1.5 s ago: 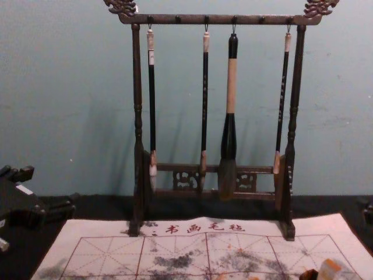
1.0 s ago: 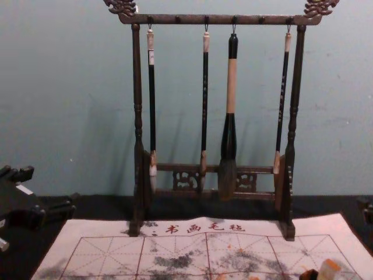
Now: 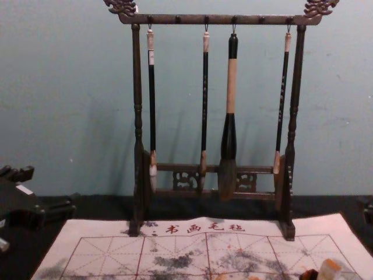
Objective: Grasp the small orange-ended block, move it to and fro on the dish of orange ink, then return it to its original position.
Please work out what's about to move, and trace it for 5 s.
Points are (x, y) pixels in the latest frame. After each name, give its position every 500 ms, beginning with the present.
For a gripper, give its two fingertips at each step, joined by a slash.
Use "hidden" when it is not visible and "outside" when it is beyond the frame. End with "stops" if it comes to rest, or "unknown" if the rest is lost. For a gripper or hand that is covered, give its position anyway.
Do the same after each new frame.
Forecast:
right gripper: (365, 216)/(360, 203) (366, 216)/(360, 203) (367, 216)/(360, 203) (348, 190)/(372, 187) (311, 243)/(347, 215) (300, 270)/(336, 243) (301, 278)/(336, 253) (304, 279)/(339, 259) (306, 279)/(338, 261) (306, 279)/(336, 263) (310, 279)/(333, 265)

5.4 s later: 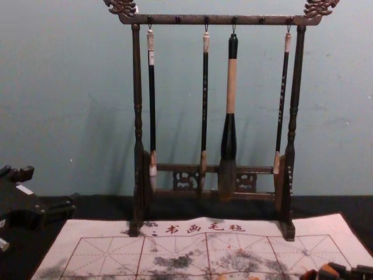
small orange-ended block: (328, 274) (328, 274) (330, 272) (327, 249) (325, 226) (280, 256) (264, 268) (254, 273) (254, 272) (259, 268) (270, 268)
right gripper: (320, 278)/(330, 269) (322, 277)/(330, 269) (324, 274)/(333, 267) (326, 243)/(335, 236) (328, 212)/(338, 206) (282, 241)/(291, 232) (260, 264)/(268, 254) (247, 275)/(255, 266) (249, 271)/(257, 262) (255, 262)/(263, 254) (266, 262)/(274, 254)

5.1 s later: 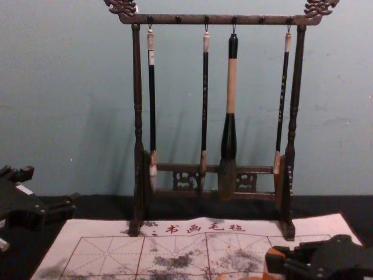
small orange-ended block: (272, 268) (274, 272) (258, 273) (256, 269) (263, 269) (269, 269) (272, 269) (261, 268) (251, 267) (261, 268) (272, 269)
right gripper: (268, 262)/(276, 254) (269, 271)/(276, 262) (252, 274)/(260, 265) (251, 264)/(259, 256) (257, 265)/(265, 257) (264, 266)/(271, 258) (267, 267)/(274, 258) (256, 263)/(264, 255) (245, 260)/(254, 251) (256, 261)/(265, 253) (267, 263)/(275, 254)

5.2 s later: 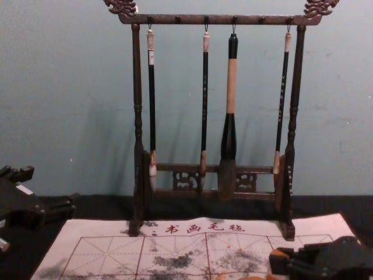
small orange-ended block: (276, 269) (270, 269) (264, 268) (268, 264) (279, 258) (292, 253) (312, 253) (328, 255) (327, 264) (326, 269) (326, 269)
right gripper: (272, 263)/(280, 255) (266, 263)/(274, 255) (259, 263)/(268, 255) (265, 257)/(273, 249) (278, 248)/(286, 240) (292, 240)/(300, 232) (312, 239)/(321, 231) (327, 241)/(336, 234) (323, 257)/(332, 249) (319, 267)/(329, 258) (318, 267)/(329, 258)

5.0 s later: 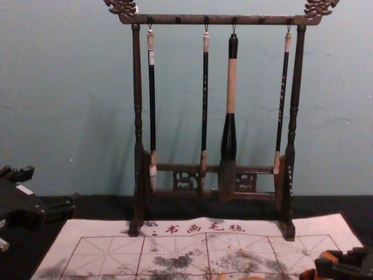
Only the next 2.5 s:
right gripper: (318, 267)/(329, 258) (308, 272)/(333, 252) (304, 275)/(338, 249) (333, 192)/(367, 195) outside outside

